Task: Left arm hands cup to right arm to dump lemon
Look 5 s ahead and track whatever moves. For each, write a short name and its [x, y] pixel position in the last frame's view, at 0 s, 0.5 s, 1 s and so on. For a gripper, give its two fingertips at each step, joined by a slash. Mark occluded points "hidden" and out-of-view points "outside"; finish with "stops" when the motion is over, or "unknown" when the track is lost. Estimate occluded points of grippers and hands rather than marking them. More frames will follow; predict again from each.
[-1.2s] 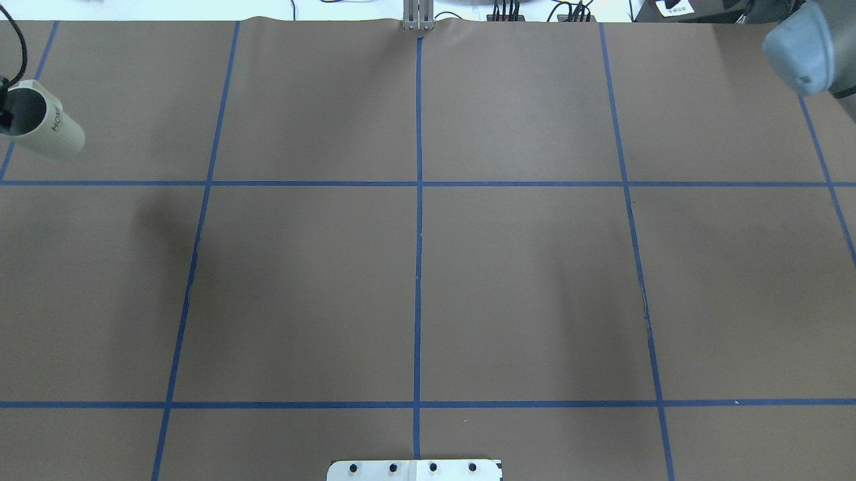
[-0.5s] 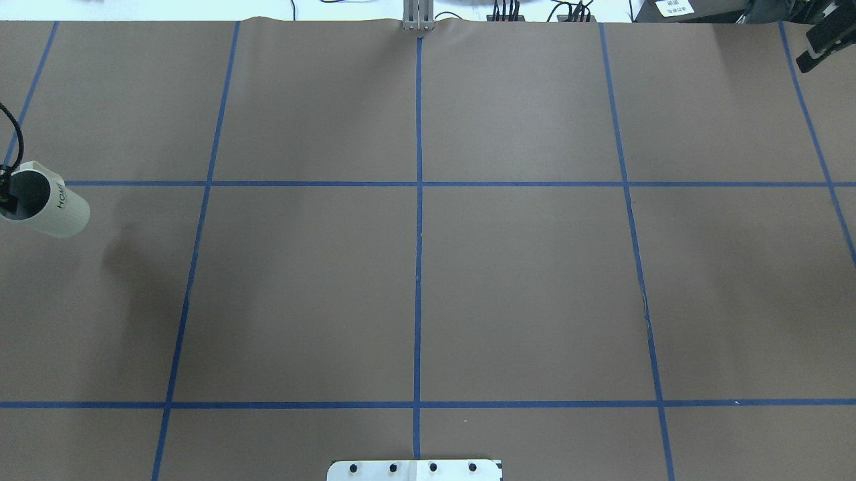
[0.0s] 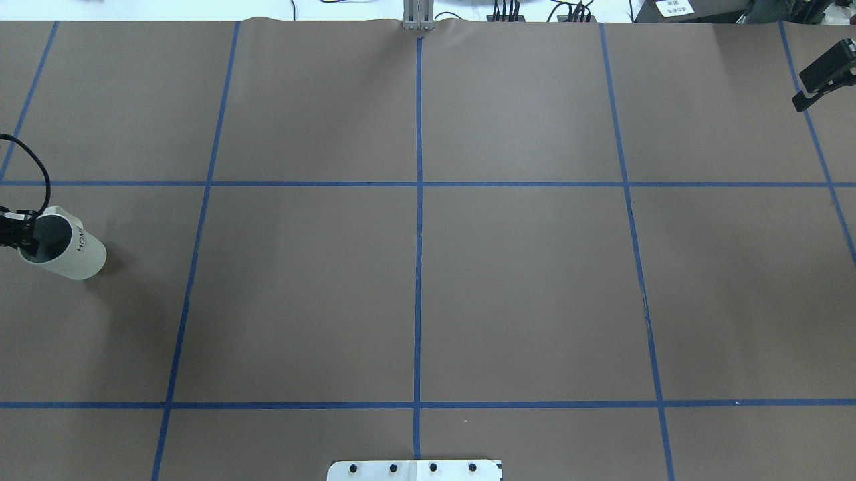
robot's left gripper: [33, 247]/[36, 247] [37, 258]/[54, 257] outside/[53, 227] outside/[6, 148] outside outside outside outside stops
robot's right gripper: [798, 108]/outside [798, 108]/outside [801, 109]/outside [812, 116]/outside [851, 142]/outside outside outside outside outside outside outside

